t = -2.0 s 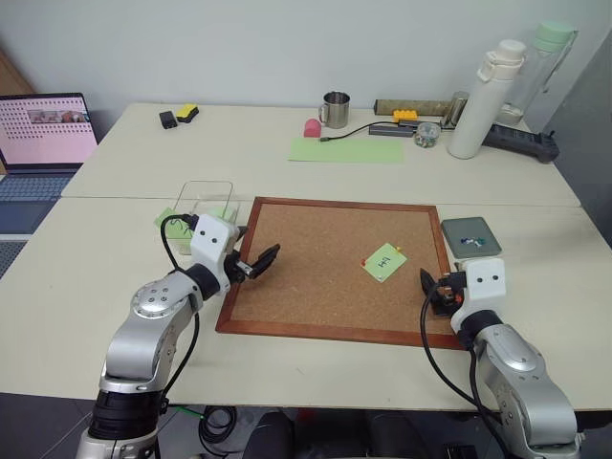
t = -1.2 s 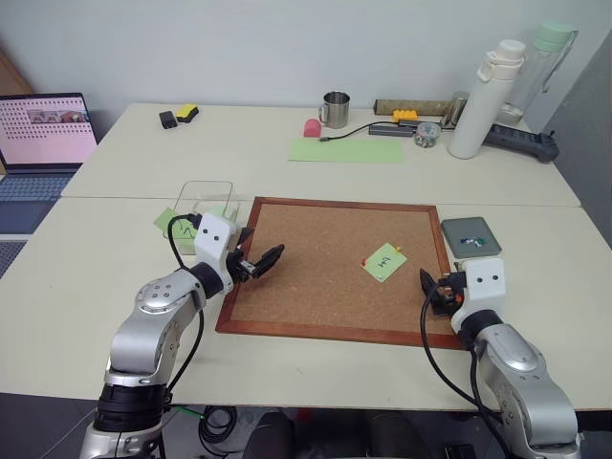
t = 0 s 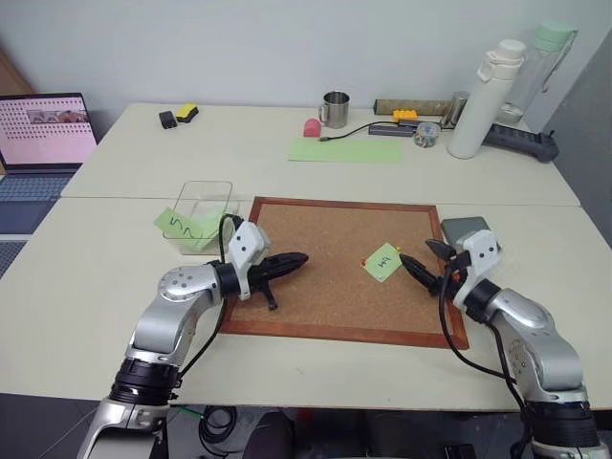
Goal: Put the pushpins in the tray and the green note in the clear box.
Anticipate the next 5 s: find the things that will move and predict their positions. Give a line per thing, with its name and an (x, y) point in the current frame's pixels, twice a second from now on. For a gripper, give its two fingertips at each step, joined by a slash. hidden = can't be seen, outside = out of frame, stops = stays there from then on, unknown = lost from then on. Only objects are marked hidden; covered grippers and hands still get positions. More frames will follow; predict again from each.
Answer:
yellow pushpin: (399, 250) (399, 250) (399, 250) hidden hidden hidden hidden hidden hidden (463, 240) (463, 240)
left gripper: (306, 254)/(309, 257) (316, 275)/(318, 279) (317, 277)/(318, 280) (317, 278)/(318, 282) (317, 279)/(318, 283) (316, 280)/(318, 284) (315, 282)/(317, 286) stops
right gripper: (399, 254)/(426, 240) (383, 248)/(407, 236) (385, 248)/(399, 240) (391, 241)/(393, 238) (394, 235)/(396, 232) (409, 230)/(411, 227) (439, 225)/(441, 222) (460, 218)/(473, 216) (418, 246)/(432, 237) (376, 273)/(391, 258) (364, 276)/(375, 262)

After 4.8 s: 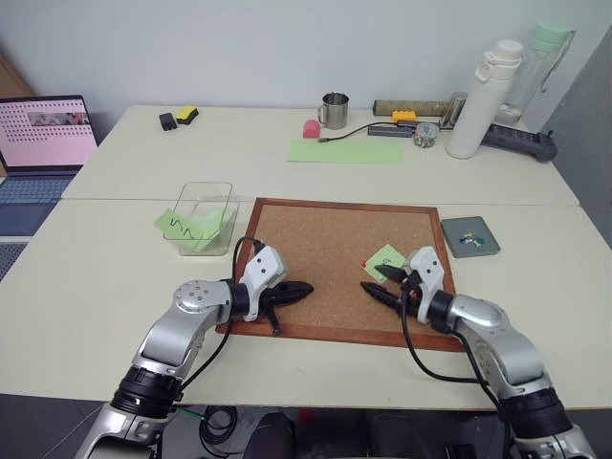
green paper note: (385, 264) (385, 264) (385, 264) (385, 264) (385, 264) (385, 264) (385, 264) (385, 262) (387, 242) (373, 236) (360, 233)
white pushpin: (382, 279) hidden hidden hidden hidden (464, 229) (464, 229) (464, 229) (464, 229) (461, 229) hidden
left gripper: (312, 285)/(314, 289) (312, 285)/(314, 289) (313, 286)/(315, 290) (312, 286)/(314, 290) (312, 286)/(314, 290) (312, 287)/(314, 290) (311, 287)/(313, 290) (311, 288)/(313, 291) (300, 253)/(304, 258) (327, 220)/(329, 224) (337, 218)/(339, 222)
right gripper: (361, 282)/(374, 266) (369, 266)/(378, 256) (378, 250)/(382, 246) (386, 240)/(390, 234) (373, 248)/(382, 240) (361, 257)/(375, 245) (355, 262)/(366, 253) (355, 261)/(359, 257) (358, 250)/(360, 247) (344, 258)/(345, 253) (331, 260)/(332, 255)

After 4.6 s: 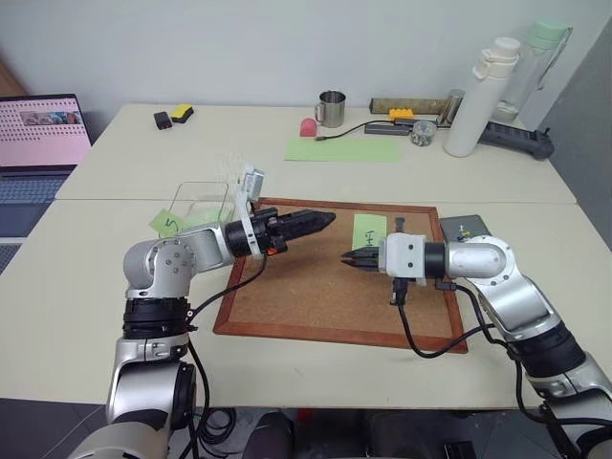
green paper note: (369, 235) (358, 232) (346, 229) (336, 229) (340, 229) (366, 222) (374, 232) (363, 222) (352, 212) (201, 178) (185, 207)
left gripper: (335, 214)/(336, 217) (338, 219)/(339, 223) (341, 224)/(343, 229) (340, 229)/(342, 233) (344, 226)/(346, 229) (370, 220)/(371, 223) (377, 231)/(379, 234) (366, 222)/(368, 225) (356, 212)/(358, 215) (206, 174)/(209, 177) (177, 191)/(203, 196)
right gripper: (340, 260)/(341, 255) (329, 260)/(330, 255) (318, 260)/(319, 255) (316, 252)/(316, 247) (362, 214)/(363, 209) (472, 207)/(475, 205) (473, 223)/(479, 219) (464, 222)/(485, 217) (455, 221)/(491, 214) (390, 230)/(410, 201) (372, 241)/(390, 207)

